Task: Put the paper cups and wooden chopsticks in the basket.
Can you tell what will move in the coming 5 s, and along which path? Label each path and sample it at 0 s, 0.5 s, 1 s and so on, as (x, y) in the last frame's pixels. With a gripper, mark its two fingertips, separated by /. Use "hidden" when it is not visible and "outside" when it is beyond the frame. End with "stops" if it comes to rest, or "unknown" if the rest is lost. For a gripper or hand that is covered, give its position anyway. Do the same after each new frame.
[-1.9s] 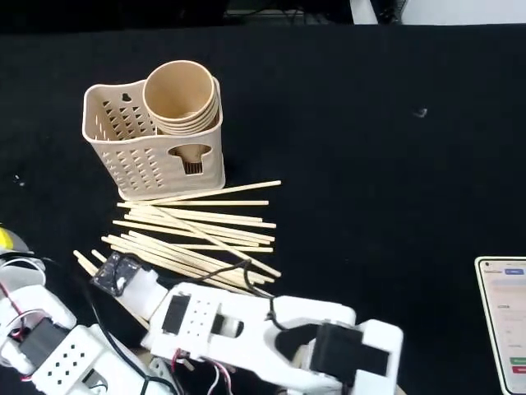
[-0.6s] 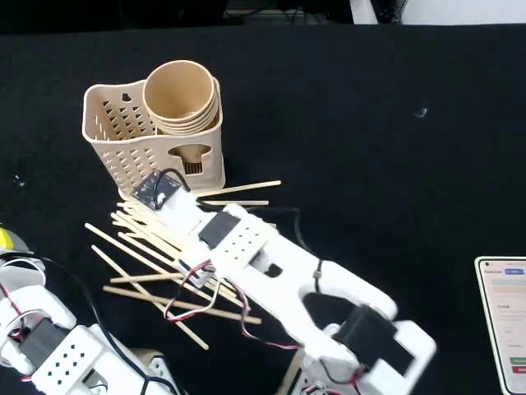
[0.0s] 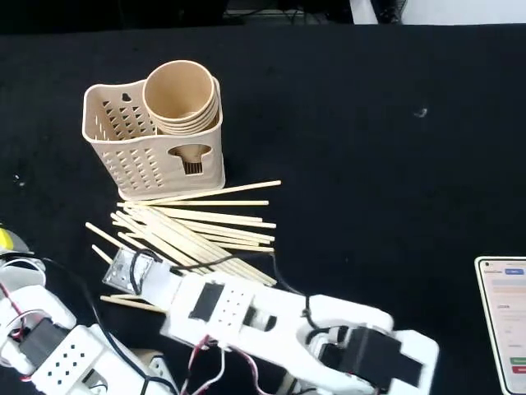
wooden chopstick: (187, 251) (187, 251) (188, 251) (189, 251) (191, 250) (194, 249) (194, 249) (194, 250) (194, 250) (195, 249) (198, 243)
wooden chopstick: (186, 292) (196, 300) (196, 298) (197, 296) (199, 287) (203, 270) (204, 267) (205, 266) (208, 263) (212, 262) (215, 261)
wooden chopstick: (179, 314) (185, 304) (188, 302) (190, 299) (195, 293) (201, 284) (202, 284) (204, 288) (205, 293) stops
wooden chopstick: (150, 263) (141, 268) (141, 262) (140, 257) (143, 249) (148, 245) (146, 248) (145, 249) (144, 250) stops
wooden chopstick: (150, 297) (151, 296) (155, 287) (159, 279) (165, 269) (169, 266) (167, 268) (165, 271) stops
left gripper: (0, 228)/(4, 229) (0, 228)/(4, 229) (0, 228)/(4, 229) (0, 228)/(4, 229) (0, 228)/(4, 229) (0, 228)/(4, 229) (0, 228)/(4, 229) (0, 228)/(4, 229) (0, 228)/(4, 229) (0, 228)/(4, 229) (11, 221)/(17, 222)
right gripper: (184, 317)/(191, 301) (192, 291)/(201, 272) (192, 290)/(203, 268) (192, 289)/(204, 264) (195, 285)/(208, 257) (201, 277)/(213, 253) (202, 275)/(211, 257) (202, 272)/(208, 260) (202, 269)/(206, 261) (201, 261)/(205, 254) (201, 250)/(206, 243)

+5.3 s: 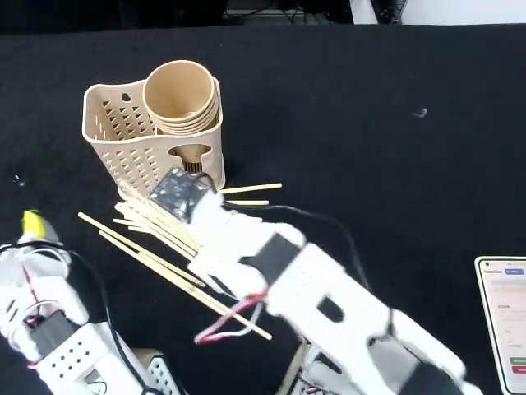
wooden chopstick: (201, 240) (162, 178) (122, 115) (104, 58) (109, 47) (110, 97) (112, 136) (113, 142) stops
wooden chopstick: (204, 244) (204, 244) (204, 244) (204, 244) (204, 244) (204, 244) (204, 244) (200, 243) (212, 241) (236, 239) (260, 237)
wooden chopstick: (198, 245) (198, 245) (198, 245) (198, 245) (198, 245) (198, 245) (198, 245) (194, 245) (206, 243) (231, 241) (257, 240)
wooden chopstick: (213, 239) (213, 239) (213, 239) (213, 239) (213, 239) (213, 239) (213, 239) (211, 239) (226, 239) (249, 237) (268, 234)
wooden chopstick: (178, 248) (178, 248) (178, 248) (178, 248) (178, 248) (178, 248) (178, 248) (179, 246) (194, 245) (207, 246) (211, 248)
wooden chopstick: (215, 261) (215, 261) (215, 261) (215, 261) (215, 261) (215, 261) (215, 261) (213, 259) (228, 257) (243, 258) (251, 259)
left gripper: (26, 211)/(36, 212) (46, 205)/(55, 207) (65, 199)/(73, 202) (76, 196)/(84, 198) stops
right gripper: (201, 244)/(206, 237) (157, 181)/(166, 172) (113, 117)/(125, 107) (89, 53)/(102, 44) (94, 40)/(113, 32) (119, 76)/(146, 64) (173, 183)/(194, 168) (213, 256)/(228, 238) (235, 259)/(249, 242) (256, 253)/(270, 237) (278, 249)/(294, 233)

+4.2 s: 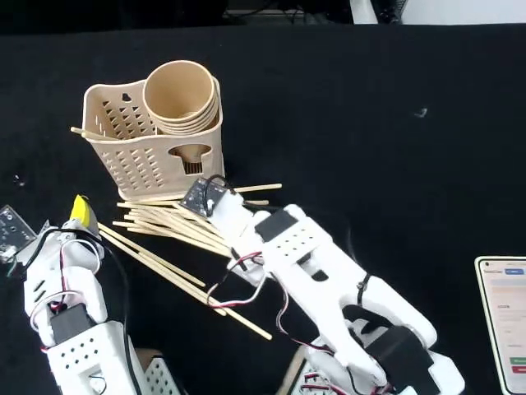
wooden chopstick: (222, 240) (246, 238) (270, 236) (289, 235) (290, 234) (293, 233) (296, 235) (295, 239) (294, 240) (292, 242) (298, 241)
wooden chopstick: (216, 242) (242, 240) (267, 239) (288, 238) (289, 237) (291, 238) (293, 240) (293, 242) (291, 243) (290, 245) (296, 242)
wooden chopstick: (237, 239) (256, 236) (276, 233) (292, 231) (293, 229) (298, 224) (301, 227) (298, 235) (297, 238) (295, 240) (299, 238)
wooden chopstick: (204, 245) (209, 247) (213, 248) (217, 249) (217, 251) (217, 253) stops
wooden chopstick: (238, 257) (246, 258) (254, 260) (260, 262) (257, 268) (255, 271) (255, 271) (255, 271) stops
right gripper: (242, 255)/(256, 239) (265, 251)/(280, 235) (287, 247)/(303, 232) (304, 242)/(321, 227) (301, 237)/(316, 222) (301, 232)/(312, 221) (300, 234)/(312, 222) (294, 243)/(313, 225) (294, 246)/(314, 228) (295, 250)/(314, 231) (296, 244)/(307, 233)

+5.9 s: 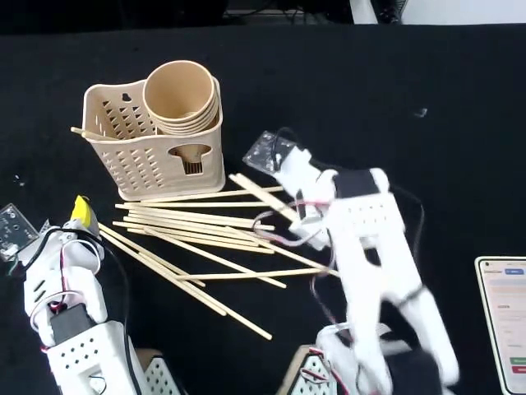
wooden chopstick: (302, 222) (212, 233) (156, 137) (116, 100) (95, 82) (111, 133) (113, 138) stops
wooden chopstick: (300, 225) (210, 235) (153, 138) (113, 101) (93, 83) (125, 108) stops
wooden chopstick: (306, 219) (312, 203) stops
wooden chopstick: (252, 275) (252, 275) (252, 286) (252, 286) (252, 286) (252, 286) (252, 287) (252, 288) (246, 282) (230, 268) (219, 258)
right gripper: (294, 223)/(302, 216) (205, 237)/(212, 228) (152, 143)/(164, 132) (105, 98)/(118, 88) (82, 78)/(97, 67) (137, 147)/(162, 129) (211, 243)/(230, 222) (247, 275)/(262, 254) (264, 291)/(276, 272) (254, 283)/(263, 267) (245, 274)/(250, 265)

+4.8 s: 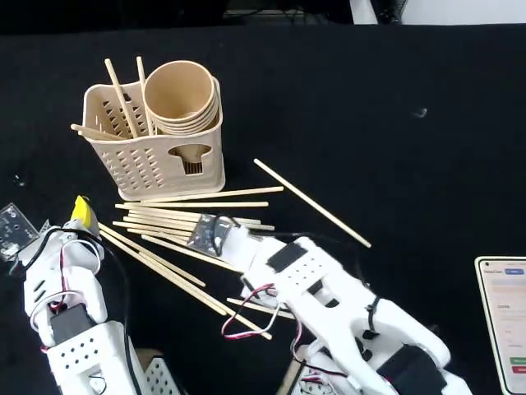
wooden chopstick: (215, 262) (213, 252) (180, 183) (149, 136) (120, 99) (96, 69) (113, 88) (131, 109) stops
wooden chopstick: (220, 259) (217, 253) (183, 186) (151, 139) (120, 102) (94, 72) (106, 93) (123, 111) stops
right gripper: (247, 278)/(255, 265) (241, 272)/(247, 263) (217, 225)/(227, 216) (176, 175)/(188, 166) (132, 126)/(145, 117) (97, 90)/(112, 80) (99, 100)/(116, 85) (157, 158)/(173, 143) (230, 227)/(246, 213) (293, 280)/(304, 265) (290, 289)/(301, 273)

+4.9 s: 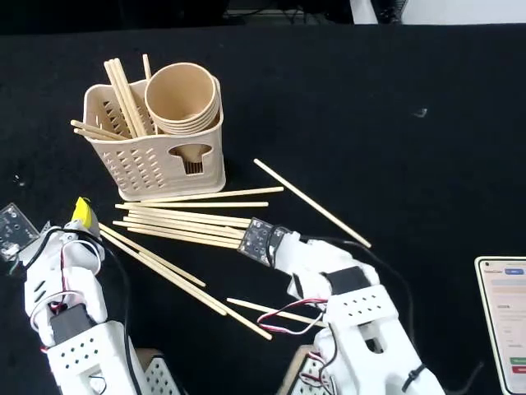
wooden chopstick: (205, 295) (205, 295) (205, 293) (205, 291) (205, 291) (205, 291) (205, 291) (205, 291) (205, 277) (205, 258) (164, 206)
right gripper: (290, 289)/(301, 273) (251, 303)/(261, 286) (238, 306)/(248, 289) (230, 301)/(241, 285) (207, 288)/(224, 274) (207, 308)/(219, 288) (219, 321)/(230, 299) (228, 314)/(235, 299) (233, 300)/(240, 289) (238, 285)/(244, 276) (187, 233)/(196, 217)

